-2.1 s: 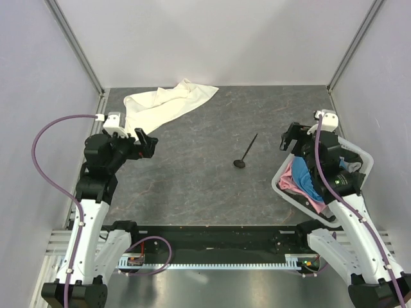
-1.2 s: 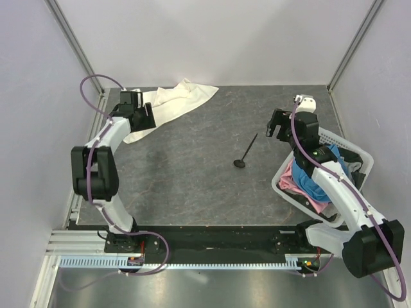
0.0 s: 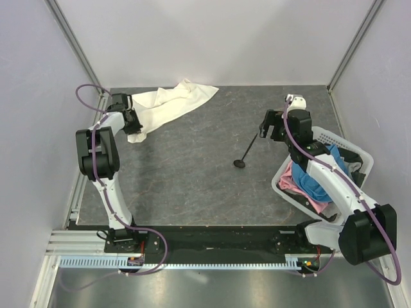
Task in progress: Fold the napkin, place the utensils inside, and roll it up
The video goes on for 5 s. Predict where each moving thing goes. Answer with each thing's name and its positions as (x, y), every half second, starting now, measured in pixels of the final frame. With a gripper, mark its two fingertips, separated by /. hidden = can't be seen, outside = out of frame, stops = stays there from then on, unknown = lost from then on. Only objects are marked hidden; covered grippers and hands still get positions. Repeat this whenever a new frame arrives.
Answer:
white cloth napkin: (167, 107) (185, 108) (199, 139) (198, 140) (198, 140) (198, 140) (191, 136) (191, 132) (197, 130) (190, 142) (190, 142)
robot's left gripper: (140, 132)/(140, 132) (168, 136)/(168, 136) (210, 162)/(220, 160) (190, 141)/(204, 140) (197, 135)/(209, 134) (200, 137)/(201, 137) (167, 113)/(167, 113) (119, 103)/(119, 103) (120, 113)/(120, 113) (131, 126)/(131, 126) (133, 127)/(133, 127)
robot's right gripper: (260, 126)/(280, 128) (237, 137)/(255, 135) (229, 144)/(247, 143) (223, 160)/(238, 159) (220, 166)/(234, 165) (220, 174)/(231, 172) (223, 148)/(223, 148) (248, 106)/(248, 106) (267, 80)/(270, 80) (224, 142)/(236, 137) (205, 176)/(215, 171)

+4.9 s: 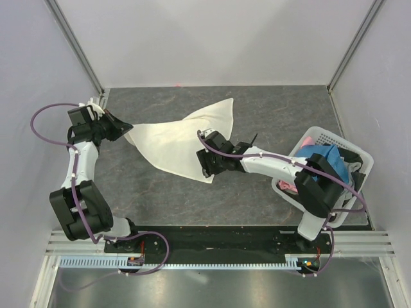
white cloth napkin: (190, 142) (190, 142) (190, 142) (188, 139) (190, 132) (190, 136) (181, 149) (175, 112) (173, 120) (181, 141) (187, 157)
robot's left gripper: (132, 126)/(132, 126) (135, 128)/(135, 128) (135, 128)/(135, 128) (142, 128)/(142, 128) (131, 107)/(131, 107) (97, 93)/(97, 93) (118, 85)/(118, 85) (105, 89)/(105, 89) (77, 97)/(77, 97) (110, 121)/(114, 120) (109, 130)/(128, 122)
robot's right gripper: (204, 173)/(215, 168) (204, 182)/(215, 178) (208, 181)/(214, 179) (211, 177)/(211, 177) (233, 123)/(233, 123) (276, 95)/(276, 95) (238, 79)/(238, 79) (239, 73)/(239, 73) (256, 71)/(256, 71) (213, 71)/(213, 71) (208, 111)/(224, 106)

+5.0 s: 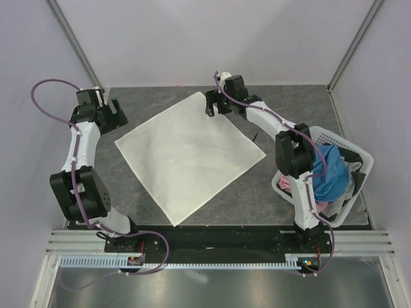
white cloth napkin: (187, 157) (187, 157) (187, 157) (187, 157) (187, 157) (187, 157) (186, 157) (177, 158) (174, 158) stops
robot's left gripper: (108, 131)/(127, 122) (135, 132)/(155, 128) (135, 130)/(154, 126) (134, 129)/(154, 125) (135, 129)/(154, 125) (136, 129)/(155, 125) (136, 129)/(155, 125) (134, 129)/(154, 125) (140, 133)/(157, 129) (155, 146)/(164, 143) (156, 151)/(161, 150)
robot's right gripper: (207, 112)/(222, 107) (247, 126)/(261, 125) (263, 153)/(271, 153) (262, 157)/(268, 157) (262, 156)/(268, 157) (265, 155)/(265, 155) (254, 144)/(254, 144) (187, 139)/(187, 139) (178, 144)/(188, 141) (216, 131)/(227, 129) (221, 134)/(232, 132)

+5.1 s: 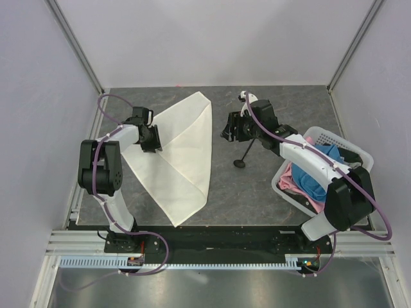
white cloth napkin: (173, 158) (173, 158) (173, 158) (173, 158) (173, 158) (173, 157) (170, 157) (166, 155) (163, 154) (161, 154) (159, 154)
robot's left gripper: (156, 151)/(161, 149) (158, 150)/(159, 150) (159, 150)/(159, 150) (158, 148)/(159, 148) (159, 148)/(159, 148) (157, 147)/(157, 147) (150, 146)/(150, 146) (129, 141)/(129, 141) (121, 139)/(121, 139) (121, 136)/(121, 136) (115, 133)/(115, 133)

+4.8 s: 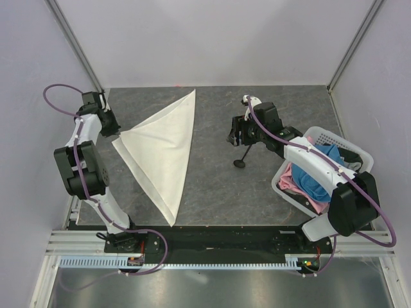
robot's left gripper: (119, 133)/(119, 133) (114, 133)/(114, 133) (112, 135)/(112, 135) (109, 135)/(109, 135) (107, 134)/(107, 134) (106, 136)/(106, 136) (99, 143)/(110, 136) (106, 139)/(120, 130) (138, 133)/(153, 127) (141, 129)/(155, 123) (145, 128)/(158, 122)
robot's right gripper: (228, 139)/(240, 137) (228, 139)/(240, 137) (228, 139)/(240, 137) (228, 140)/(239, 138) (227, 141)/(239, 138) (227, 141)/(239, 139) (227, 142)/(239, 140) (203, 129)/(213, 127) (183, 119)/(191, 120) (181, 116)/(188, 118) (180, 116)/(185, 118)

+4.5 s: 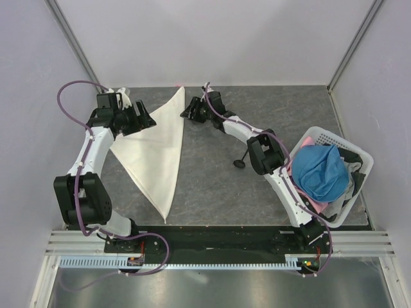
white cloth napkin: (152, 152) (159, 152) (166, 151) (173, 151) (177, 151) stops
robot's left gripper: (141, 129)/(155, 123) (145, 128)/(158, 122) (147, 127)/(160, 122) (147, 129)/(160, 123) (165, 137)/(179, 133) (169, 161)/(181, 153) (166, 167)/(178, 159) (164, 171)/(176, 161) (163, 154)/(175, 145) (156, 127)/(172, 122) (156, 131)/(172, 128)
robot's right gripper: (181, 116)/(188, 118) (180, 116)/(185, 118) (184, 119)/(184, 119) (218, 132)/(218, 132) (231, 120)/(241, 126) (233, 113)/(242, 119) (236, 115)/(241, 118) (241, 117)/(241, 117) (236, 109)/(244, 114) (249, 109)/(258, 114) (246, 149)/(254, 152)

